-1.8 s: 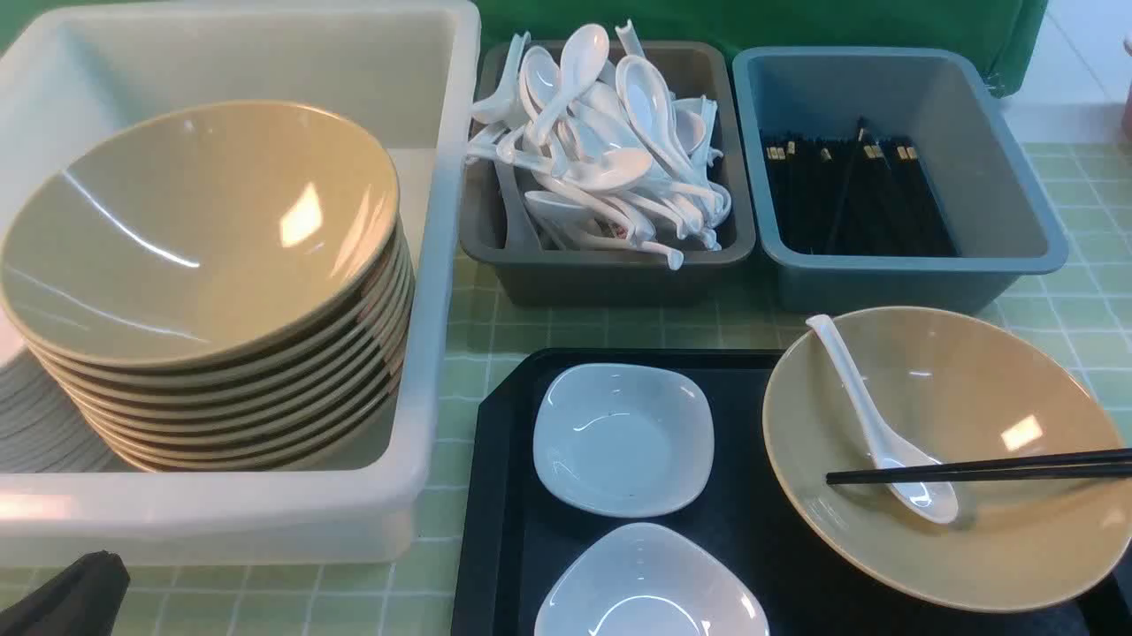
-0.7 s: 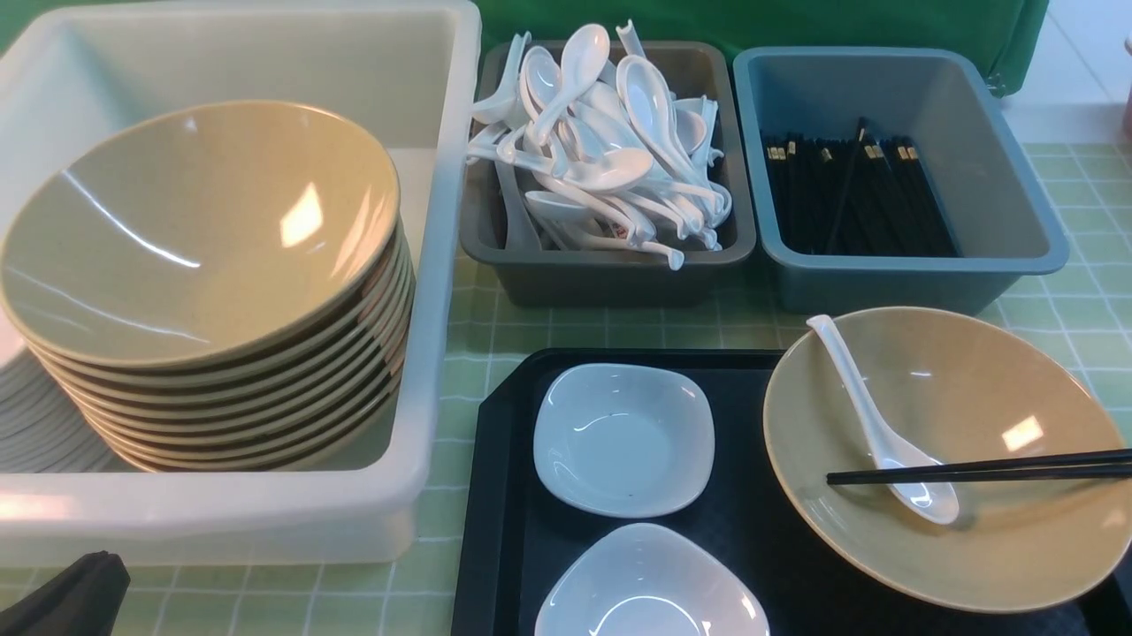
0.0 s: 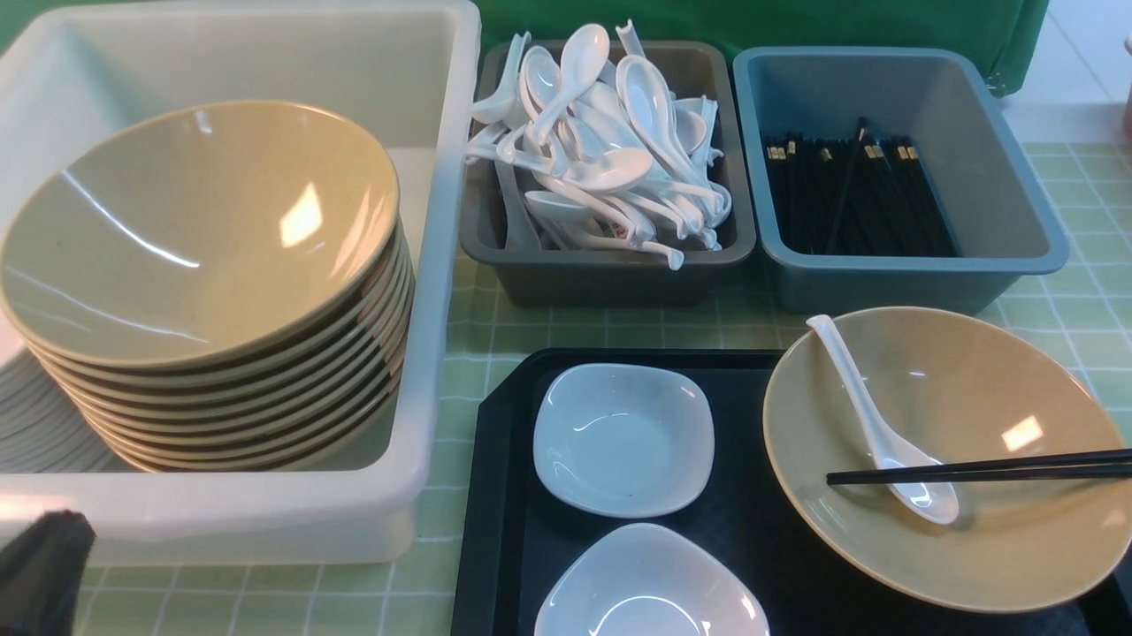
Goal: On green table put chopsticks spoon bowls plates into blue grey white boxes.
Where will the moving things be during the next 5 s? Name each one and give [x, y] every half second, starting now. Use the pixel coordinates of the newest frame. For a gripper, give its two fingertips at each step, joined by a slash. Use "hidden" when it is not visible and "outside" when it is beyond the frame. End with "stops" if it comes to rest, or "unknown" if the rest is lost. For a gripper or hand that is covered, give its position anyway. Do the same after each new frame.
black chopsticks: [994, 466] [994, 466] [994, 466] [994, 466] [993, 462] [990, 456] [988, 450] [950, 349] [888, 186] [859, 135] [847, 172]
white soup spoon: [886, 435] [886, 435] [886, 435] [886, 435] [891, 432] [898, 429] stops
robot's left gripper: [78, 537]/[78, 537] [26, 480]/[26, 480] outside [66, 260]/[66, 260] [375, 433]/[375, 433] [424, 443]/[424, 443] [423, 437]/[423, 437] [430, 410]/[430, 410] [556, 208]/[556, 208] [602, 202]/[602, 202] [579, 160]/[579, 160]
robot's right gripper: outside outside outside outside [1029, 476]/[1048, 439] [1044, 510]/[1047, 458] [1047, 494]/[1048, 479] [957, 378]/[963, 365] [860, 102]/[873, 103] [836, 166]/[846, 171] [894, 100]/[941, 111]

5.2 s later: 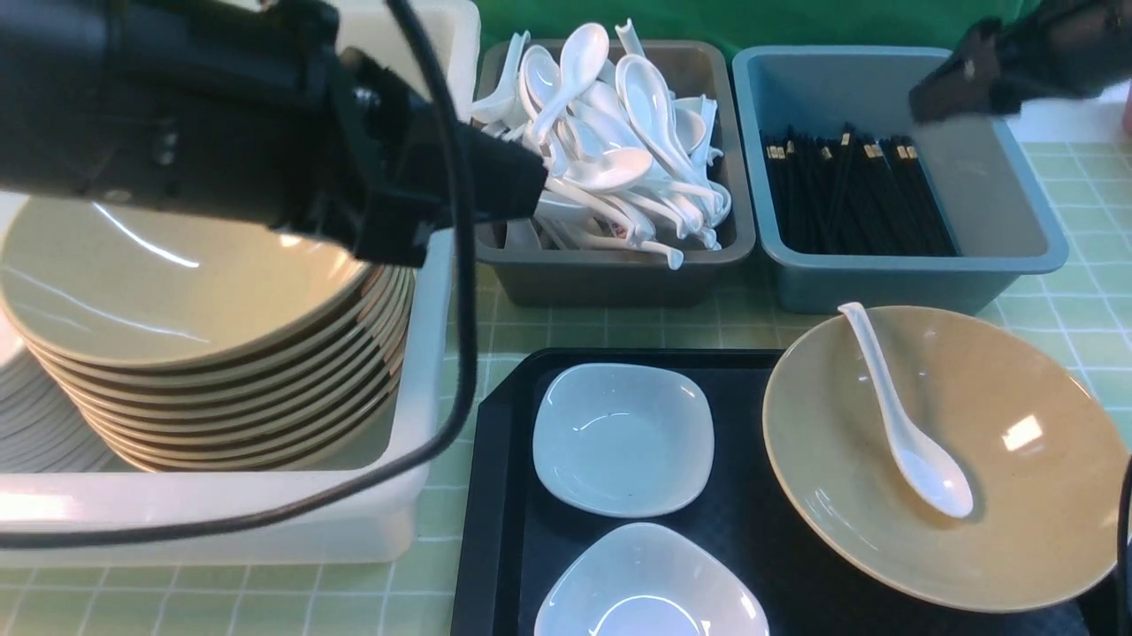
white soup spoon: [906, 428] [906, 428] [898, 429] [740, 238] [616, 90] [626, 118] [631, 122] [633, 124] [633, 124] [633, 124] hidden
large beige bowl: [950, 458] [950, 458] [950, 458] [950, 458] [950, 458] [950, 458] [950, 458] [950, 458] [950, 458] [953, 463] [857, 401]
robot's left gripper: [538, 187]/[538, 187] [521, 197]/[521, 197] [522, 214]/[522, 214] [477, 191]/[477, 191] [421, 199]/[421, 199] [429, 208]/[429, 208] [442, 258]/[442, 258] [671, 427]/[673, 429] [766, 396]/[830, 414] [812, 444]/[846, 457] [796, 359]/[798, 360]
robot's right gripper: [914, 108]/[968, 103] [851, 406]/[899, 381] [860, 413]/[875, 403] [760, 139]/[774, 134] [586, 41]/[600, 41] [602, 47]/[642, 41] outside [1064, 351]/[1113, 299] [1056, 456]/[1060, 454] [1057, 469]/[1060, 467] [1040, 382]/[1043, 378]

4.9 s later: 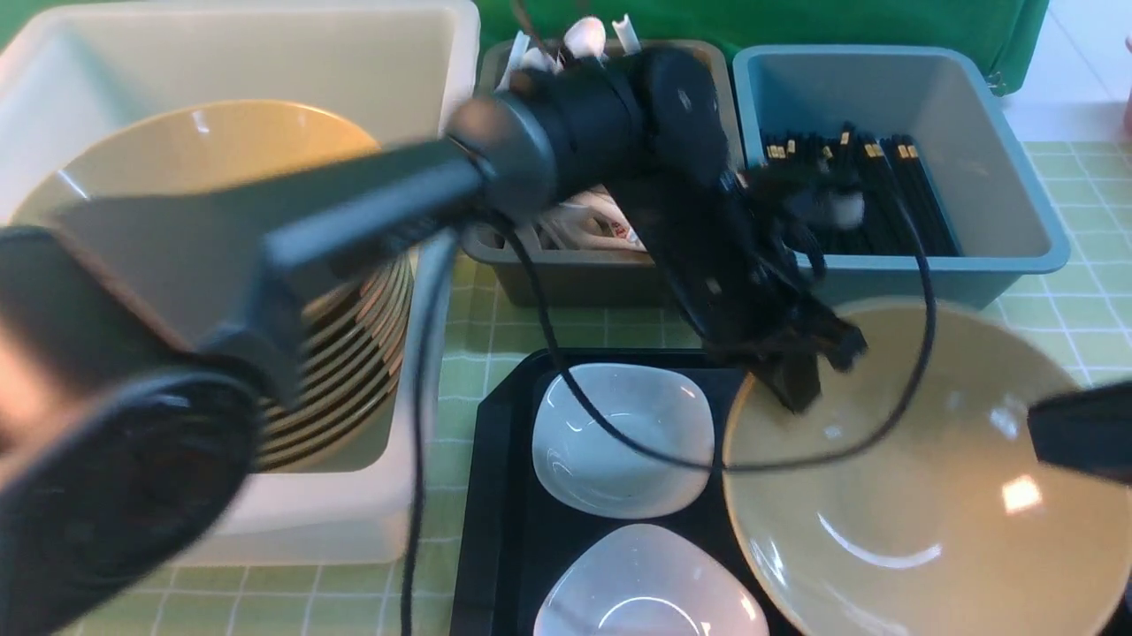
large beige bowl: [932, 481] [557, 85] [175, 148] [176, 196] [178, 215] stops
small white dish: [623, 438] [623, 438] [623, 438] [623, 438] [623, 438] [623, 438] [623, 438] [669, 417] [736, 453] [804, 490] [872, 526]
robot's left gripper: [821, 418]/[823, 419] [382, 20]/[384, 20] [50, 219]/[52, 217] [56, 286]/[89, 256] outside [348, 288]/[424, 323] [514, 428]/[579, 497] [520, 427]/[586, 494] [523, 411]/[592, 475] [558, 418]/[631, 462] [655, 451]/[728, 479]
robot's right gripper: [1042, 444]/[1045, 441] [838, 141]/[841, 137] [538, 216]/[544, 209] [533, 236]/[541, 227] [692, 202]/[701, 192] [764, 418]/[785, 418] [681, 437]/[714, 450] [722, 409]/[726, 411] [923, 482]/[928, 484] [926, 516]/[957, 525] [972, 450]/[1054, 444]

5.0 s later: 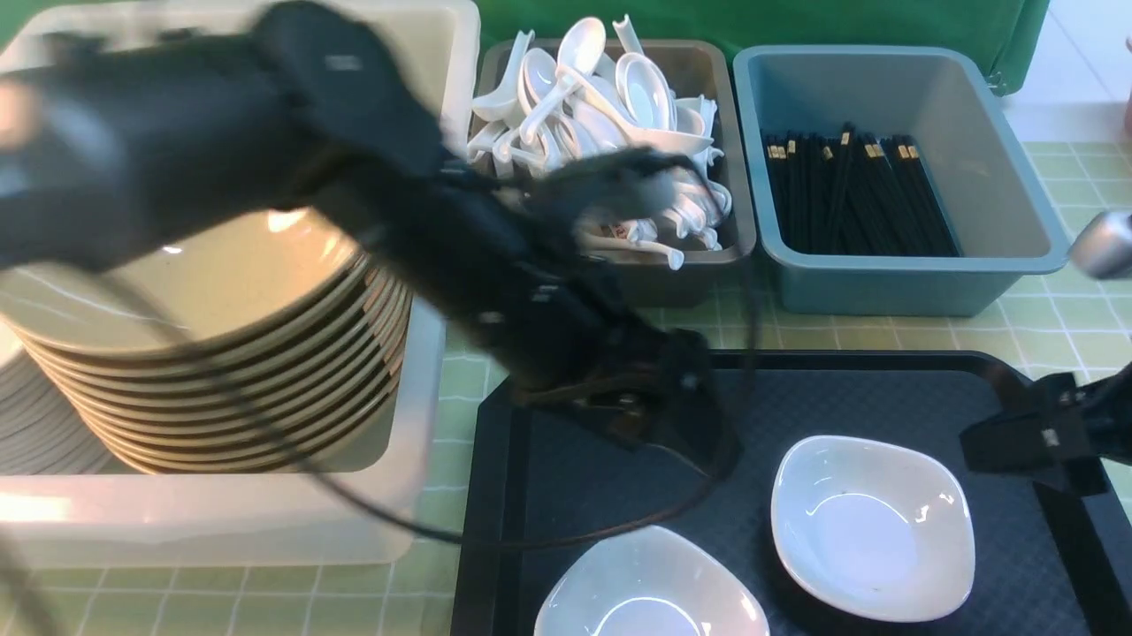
small white dish: [872, 526] [853, 440] [834, 354] [585, 225] [230, 110] hidden hidden hidden hidden hidden hidden
robot's left gripper: [655, 451]/[728, 479] [754, 489]/[831, 510] [811, 529]/[813, 529] [595, 99]/[597, 99] outside outside outside outside [277, 271]/[367, 282] [577, 453]/[648, 494] [590, 563]/[651, 604]
robot's right gripper: [972, 450]/[1054, 444] [1037, 476]/[1115, 442] [1040, 494]/[1116, 455] [986, 326]/[999, 302] [412, 250]/[414, 245] [318, 262]/[320, 257] [298, 249]/[302, 243] [372, 156]/[378, 149] [714, 271]/[720, 261] [757, 341]/[763, 327] [765, 360]/[771, 345]

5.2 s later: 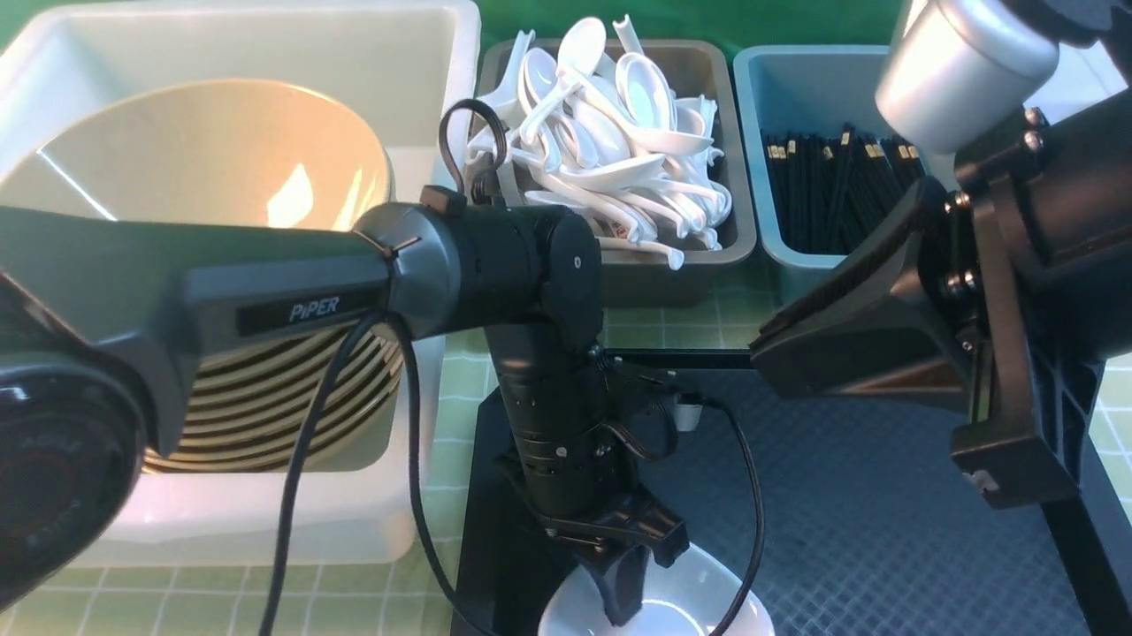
small white dish: [656, 611] [640, 348] hidden hidden hidden hidden hidden hidden hidden hidden hidden
robot's left gripper: [599, 604]/[632, 627] [581, 335]/[583, 336] outside outside outside outside [274, 225]/[332, 228] [225, 630]/[225, 630] outside [12, 584]/[12, 584] [53, 568]/[53, 568]
robot's right gripper: [764, 359]/[772, 343] [734, 311]/[741, 291] [515, 190]/[523, 169] [465, 161]/[474, 141] [462, 163]/[474, 140] [581, 209]/[597, 187] [1076, 266]/[1105, 255] outside stops

